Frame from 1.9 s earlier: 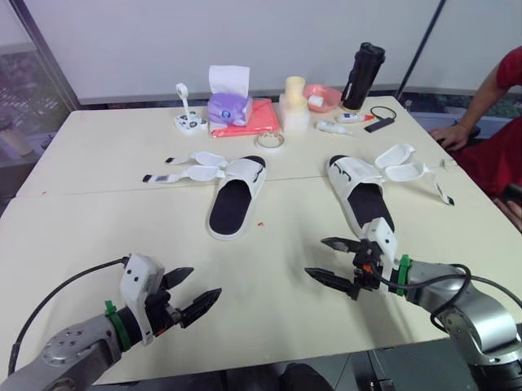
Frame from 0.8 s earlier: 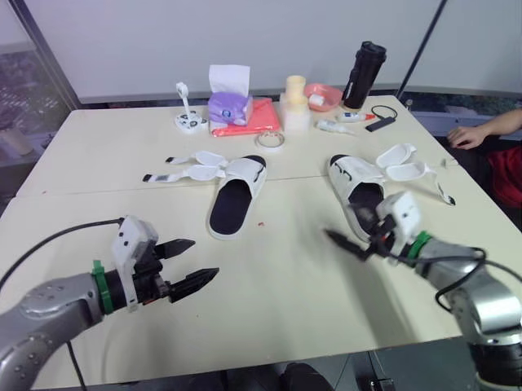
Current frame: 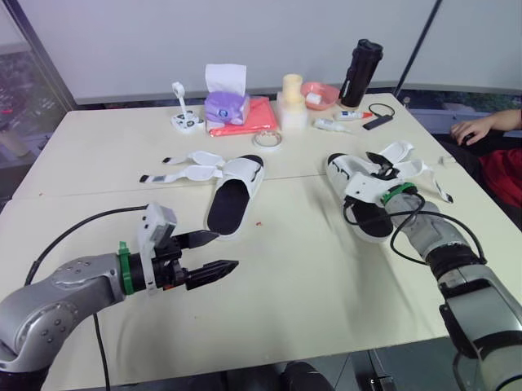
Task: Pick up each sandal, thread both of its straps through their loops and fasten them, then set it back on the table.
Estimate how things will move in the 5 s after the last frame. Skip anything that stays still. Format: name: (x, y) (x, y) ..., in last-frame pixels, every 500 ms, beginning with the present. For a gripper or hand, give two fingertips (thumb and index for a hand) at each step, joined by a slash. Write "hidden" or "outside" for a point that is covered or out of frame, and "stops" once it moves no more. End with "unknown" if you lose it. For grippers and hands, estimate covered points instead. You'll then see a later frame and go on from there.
white and black sandal: (364, 193) (360, 191) (321, 231) (318, 248) (320, 250) (321, 247) (325, 247) stops
left gripper: (219, 235)/(239, 262) (214, 235)/(235, 261) (210, 231)/(230, 257) (221, 236)/(241, 264) (238, 229)/(251, 253) (267, 248)/(269, 257) (282, 260)/(282, 265) (286, 261)/(286, 267) (286, 260)/(286, 265) (285, 256)/(285, 261) (284, 253)/(284, 259)
right gripper: (365, 152)/(354, 179) (356, 163)/(357, 171) (302, 210)/(307, 217) (299, 226)/(306, 231) (316, 207)/(328, 237) (352, 178)/(345, 211) (343, 162)/(333, 194) (331, 166)/(329, 179) (312, 179)/(315, 184) (330, 196)/(321, 209) (360, 176)/(335, 201)

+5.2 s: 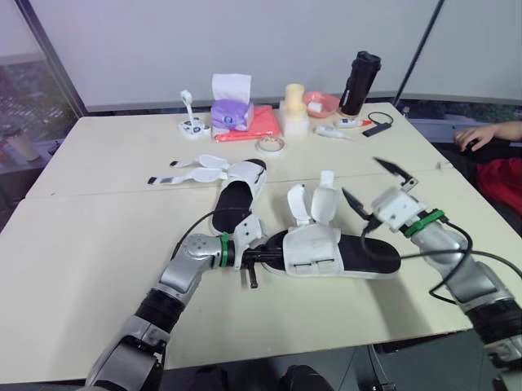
right gripper: (373, 157)/(342, 188) (348, 177)/(329, 201) (328, 197)/(320, 225) (324, 212)/(316, 242) (323, 210)/(314, 233) (323, 208)/(311, 225) (322, 209)/(313, 219) (321, 212)/(317, 217) (319, 199)/(317, 204) (320, 159)/(321, 163) (318, 176)/(318, 181)
human hand on the left: (455, 137)/(462, 151) (460, 136)/(465, 150) (461, 136)/(467, 151) (465, 138)/(471, 152) (467, 139)/(473, 153) (469, 140)/(475, 154) stops

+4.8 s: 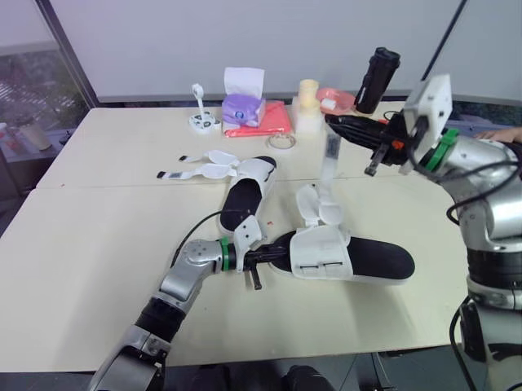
right gripper: (325, 116)/(326, 121) (309, 266)/(306, 271) (329, 278)/(332, 306) (342, 282)/(335, 307) (330, 291)/(318, 309) (319, 279)/(310, 290) (320, 253)/(316, 259) (324, 236)/(322, 239) (329, 235)/(328, 237) (335, 233)/(334, 236) (337, 242)/(337, 245)
human hand on the left: (472, 138)/(477, 152) (471, 141)/(476, 155) (478, 145)/(483, 160) (479, 145)/(483, 160) (480, 142)/(485, 157) (481, 141)/(486, 155) (482, 141)/(488, 156) (483, 142)/(489, 156) outside outside outside

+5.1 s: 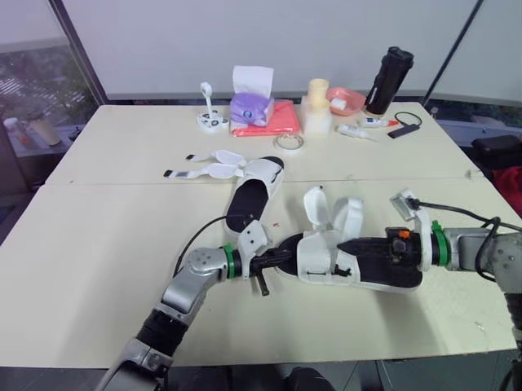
left gripper: (293, 253)/(293, 258) (294, 253)/(294, 258) (293, 253)/(293, 258) (296, 259)/(296, 265) (299, 264)/(299, 270) stops
right gripper: (338, 244)/(337, 247) (336, 257)/(335, 260) (341, 252)/(334, 280) (347, 266)/(338, 289) (349, 275)/(338, 292) (337, 281)/(334, 285) (343, 326)/(343, 330) (342, 287)/(342, 292) (340, 238)/(340, 241) (356, 199)/(340, 207) (346, 205)/(338, 210)

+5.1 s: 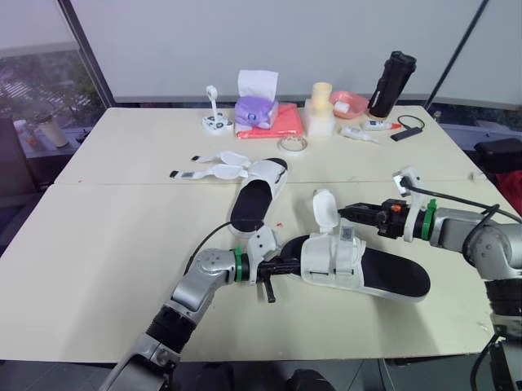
white and black sandal: (350, 263) (350, 262) (349, 261) (348, 261) (346, 260) (344, 257) (342, 253) (339, 249) (335, 247) (334, 248) (331, 246)
right gripper: (343, 209)/(338, 212) (346, 194)/(344, 198) (339, 206)/(338, 209) (338, 213)/(336, 216) (341, 171)/(339, 173) (329, 166)/(328, 168) (313, 170)/(312, 172) (298, 174)/(296, 177) (299, 193)/(298, 196) (308, 201)/(312, 210) (348, 170)/(338, 194)

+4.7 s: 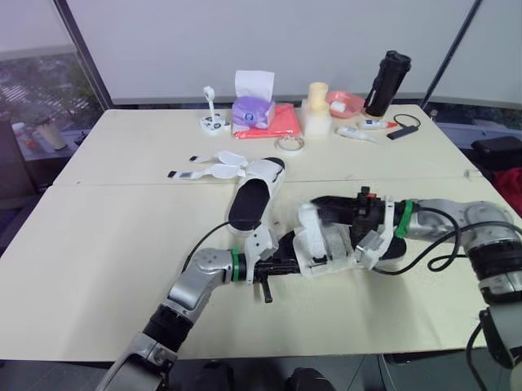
right gripper: (311, 200)/(316, 213) (373, 150)/(352, 182) (355, 177)/(336, 206) (317, 224)/(306, 245) (307, 230)/(302, 240) (306, 231)/(305, 233) (309, 236)/(307, 239) (308, 237)/(306, 240) (307, 243)/(305, 246) stops

